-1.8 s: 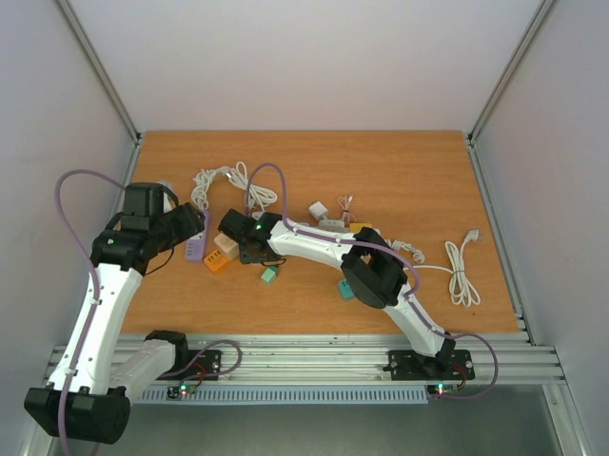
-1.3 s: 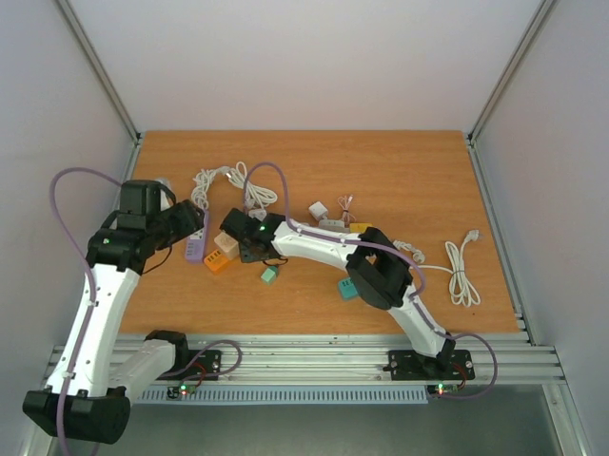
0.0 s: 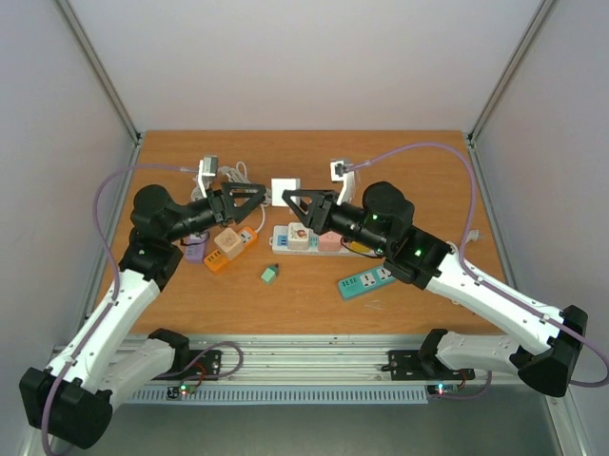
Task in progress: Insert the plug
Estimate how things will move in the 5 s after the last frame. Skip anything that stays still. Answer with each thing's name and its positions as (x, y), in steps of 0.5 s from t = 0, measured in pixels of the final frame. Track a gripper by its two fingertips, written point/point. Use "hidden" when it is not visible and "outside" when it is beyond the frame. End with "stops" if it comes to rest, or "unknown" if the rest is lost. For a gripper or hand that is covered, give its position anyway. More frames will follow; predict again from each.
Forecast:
white plug adapter: (285, 192) (276, 184) (278, 200) (281, 228) (278, 243) (275, 251) (280, 259) (319, 264) hidden hidden hidden
robot's left gripper: (264, 196)/(264, 189) (273, 191)/(269, 189) (275, 202)/(275, 202) (274, 233)/(275, 239) (270, 244)/(271, 253) (270, 249)/(271, 258) (264, 238)/(271, 257) (216, 217)/(249, 227) (185, 219)/(224, 219) (189, 220)/(228, 222) (190, 220)/(229, 223)
robot's right gripper: (282, 199)/(291, 192) (272, 192)/(279, 187) (273, 214)/(292, 195) (291, 250)/(299, 211) (285, 267)/(282, 232) (279, 261)/(274, 242) (278, 260)/(275, 245) (324, 271)/(329, 257) (361, 270)/(371, 262) (363, 272)/(374, 265) (366, 274)/(377, 267)

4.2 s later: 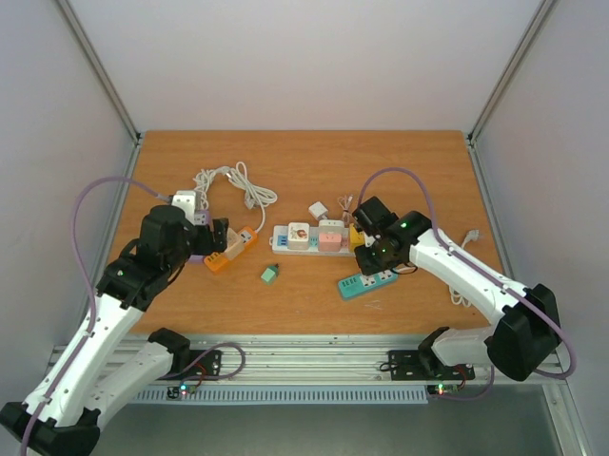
teal power strip: (367, 281) (367, 282) (366, 282) (357, 282) (349, 282) stops
robot's left gripper: (187, 220)/(227, 221) (190, 220)/(229, 222) (191, 220)/(230, 223) (191, 220)/(230, 223) (191, 220)/(230, 223) (191, 221)/(230, 224) (199, 223)/(236, 227) (224, 230)/(255, 233) (253, 260)/(280, 264) (259, 275)/(277, 278) (269, 274)/(278, 275)
robot's right gripper: (363, 268)/(374, 261) (363, 272)/(374, 265) (364, 275)/(375, 268) (358, 278)/(369, 271) (342, 278)/(354, 271) (342, 280)/(354, 274) (340, 280)/(355, 273) (331, 265)/(355, 254) (352, 261)/(374, 257) (350, 265)/(370, 261) (349, 264)/(368, 260)

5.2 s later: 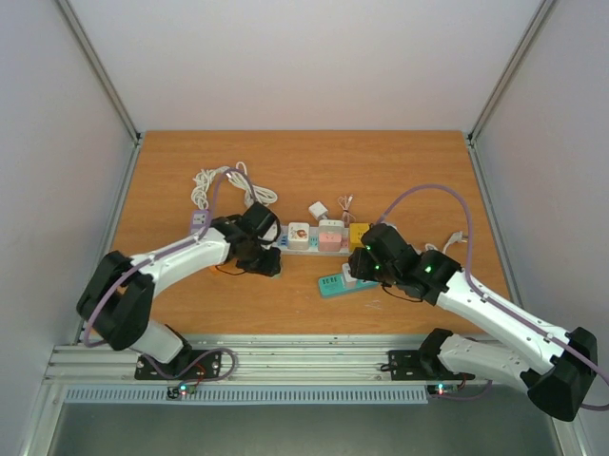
green plug adapter: (274, 272) (301, 234) (304, 212) (303, 198) (301, 198) (328, 222) (364, 246) (392, 263) (376, 273) (370, 271) (367, 275)
robot's left gripper: (271, 269)/(279, 271) (294, 238)/(300, 240) (303, 216)/(305, 216) (300, 206)/(301, 204) (299, 208)/(301, 206) (277, 214)/(291, 213) (232, 221)/(256, 222) (227, 226)/(252, 228) stops
robot's right gripper: (348, 263)/(368, 260) (327, 260)/(345, 252) (311, 230)/(323, 221) (302, 208)/(304, 207) (303, 207)/(304, 208) (315, 225)/(320, 228) (381, 250)/(391, 256) (389, 257)/(398, 266) (371, 268)/(378, 279) (366, 266)/(372, 277) (363, 270)/(370, 281)

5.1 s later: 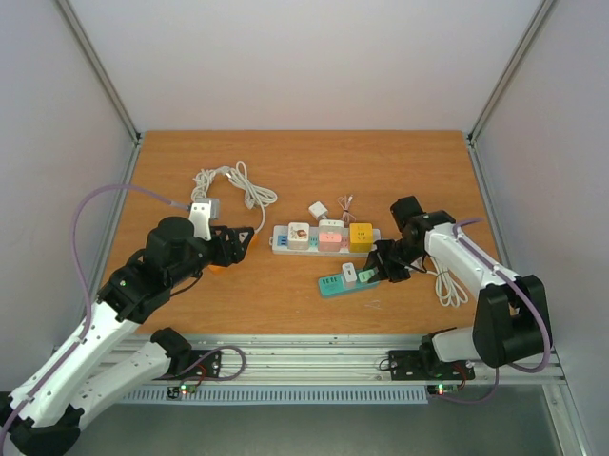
robot's right gripper: (363, 271)/(370, 281) (364, 272)/(371, 282) (365, 272)/(371, 283) (365, 274)/(371, 285) (365, 271)/(378, 292) (364, 254)/(393, 276) (355, 266)/(382, 266) (355, 274)/(381, 271) (355, 281)/(373, 278) (355, 281)/(378, 277) (337, 220)/(369, 213)

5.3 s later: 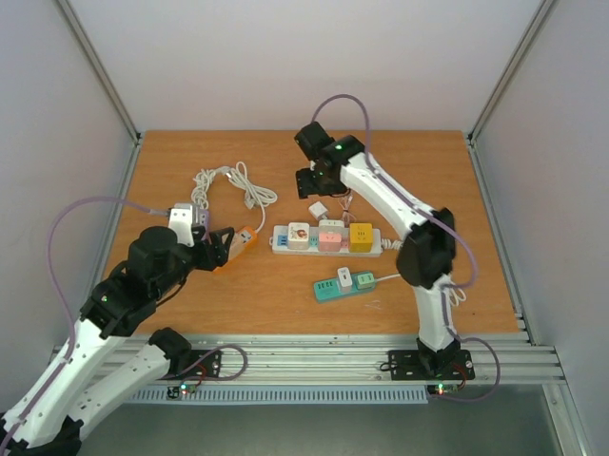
white charger with pink cable: (318, 210) (318, 210) (318, 209) hidden (276, 162) (262, 179) (259, 192) (256, 188) (256, 183) (268, 232) (265, 237)
robot's left gripper: (204, 228)/(233, 230) (203, 228)/(232, 231) (205, 228)/(234, 230) (206, 227)/(235, 228) (209, 226)/(238, 226) (226, 215)/(251, 219) (240, 205)/(260, 211) (246, 196)/(264, 200) (250, 190)/(265, 194) (250, 198)/(264, 201) (217, 230)/(236, 229)
robot's right gripper: (303, 196)/(329, 185) (305, 221)/(324, 208) (309, 220)/(322, 211) (304, 207)/(316, 199) (284, 171)/(298, 164) (256, 187)/(271, 187) (254, 195)/(266, 204) (247, 190)/(257, 202) (248, 188)/(258, 199) (251, 197)/(260, 204) (270, 239)/(292, 237)

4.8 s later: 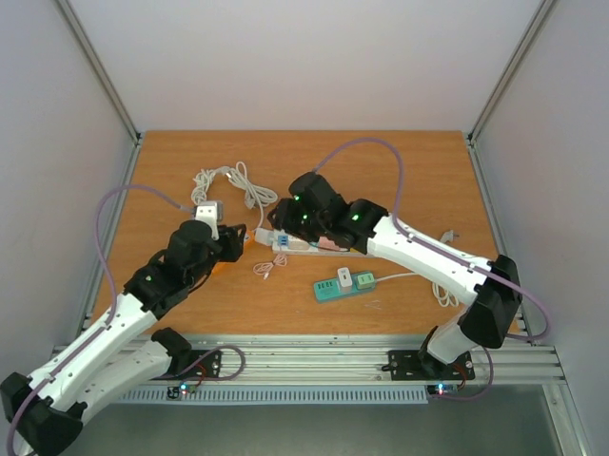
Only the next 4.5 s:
white charger with pink cable: (265, 237) (264, 237) (264, 239) (266, 250) (267, 262) (268, 264) (269, 254) (267, 247) stops
robot's left gripper: (225, 226)/(243, 226) (215, 235)/(235, 232) (216, 236)/(236, 232) (219, 234)/(240, 231) (232, 245)/(254, 243) (237, 255)/(257, 253) (250, 254)/(269, 254) (250, 251)/(274, 248) (257, 251)/(277, 248) (259, 233)/(277, 243)
robot's right gripper: (267, 220)/(287, 221) (273, 265)/(294, 261) (270, 262)/(289, 259) (275, 255)/(279, 254) (266, 249)/(269, 247) (260, 245)/(263, 243) (257, 235)/(261, 234) (255, 232)/(259, 232) stops

